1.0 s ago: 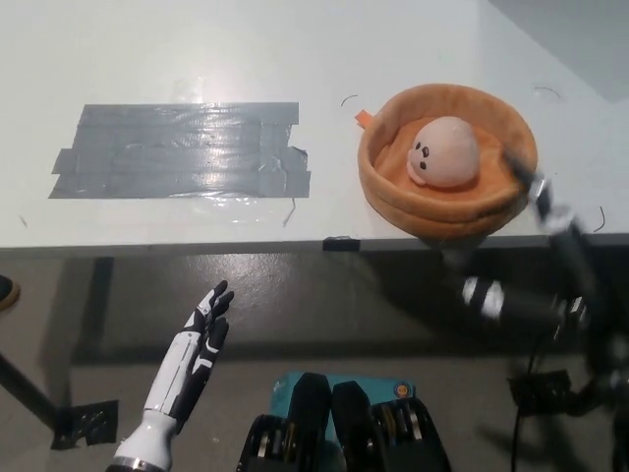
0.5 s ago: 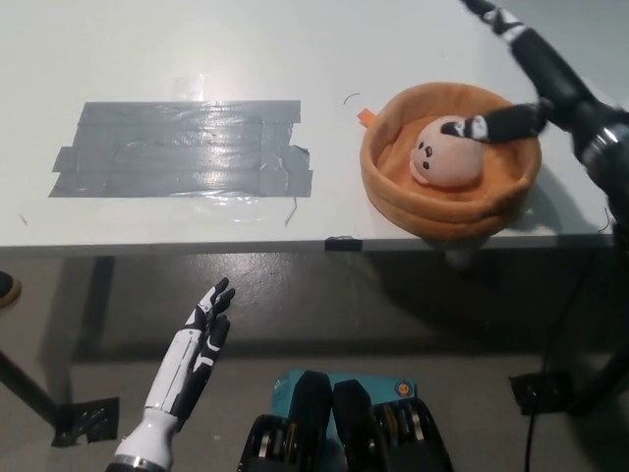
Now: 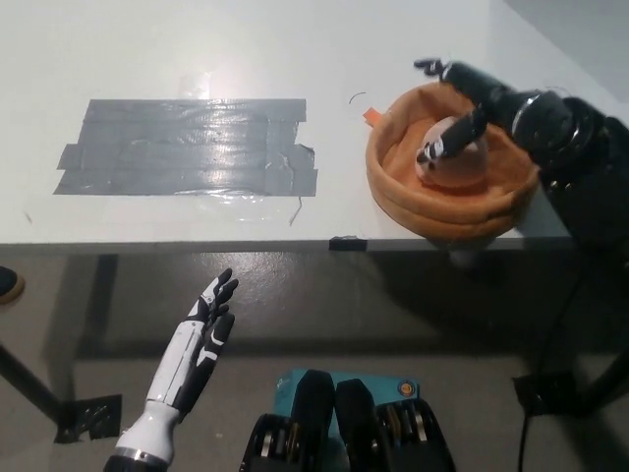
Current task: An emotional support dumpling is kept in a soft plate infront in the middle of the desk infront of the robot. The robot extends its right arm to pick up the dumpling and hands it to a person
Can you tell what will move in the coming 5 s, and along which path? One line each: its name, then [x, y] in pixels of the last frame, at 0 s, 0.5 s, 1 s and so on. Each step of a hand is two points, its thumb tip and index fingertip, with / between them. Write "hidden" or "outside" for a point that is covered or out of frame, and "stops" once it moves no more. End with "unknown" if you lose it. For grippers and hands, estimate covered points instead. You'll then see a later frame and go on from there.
pink plush dumpling: [447, 151] [449, 152] [452, 154] [451, 163] [456, 143] [463, 65] hidden [366, 18] [306, 95] [308, 111] [318, 20]
left robot hand: [230, 315]/[229, 269] [233, 312]/[234, 265] [235, 308]/[236, 262] [238, 300]/[239, 254] [240, 276]/[240, 229] [243, 264]/[244, 216] [243, 277]/[244, 230] [245, 284]/[246, 238] [249, 280]/[250, 233] [253, 278]/[254, 231] [255, 275]/[254, 228]
right robot hand: [418, 158]/[415, 64] [429, 188]/[426, 104] [436, 194]/[430, 112] [437, 182]/[445, 132] [442, 161]/[455, 111] [433, 57]/[445, 15] [398, 1]/[412, 0] [332, 23]/[347, 10] [282, 114]/[293, 60] [282, 155]/[289, 77] [282, 94]/[296, 6]
human hand: outside outside outside outside outside outside [255, 90]/[295, 151] [255, 153]/[300, 205] [262, 132]/[303, 184] [271, 109]/[296, 160] [289, 41]/[307, 71]

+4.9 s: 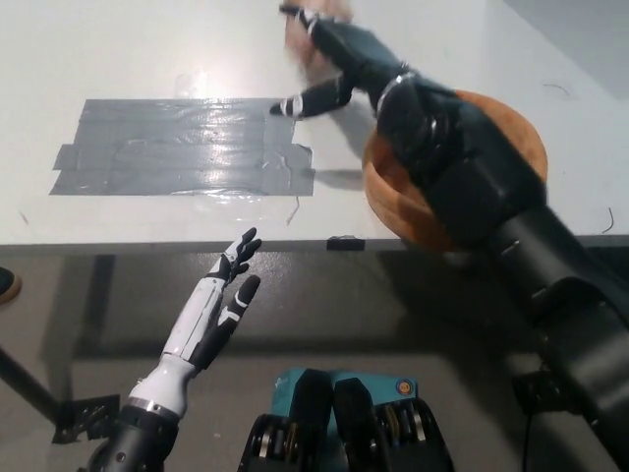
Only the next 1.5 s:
left robot hand: [255, 276]/[255, 229] [251, 267]/[252, 221] [248, 247]/[248, 203] [241, 228]/[242, 185]
right robot hand: [271, 110]/[281, 8] [325, 28]/[354, 0] [364, 196]/[406, 53] [409, 297]/[459, 146]

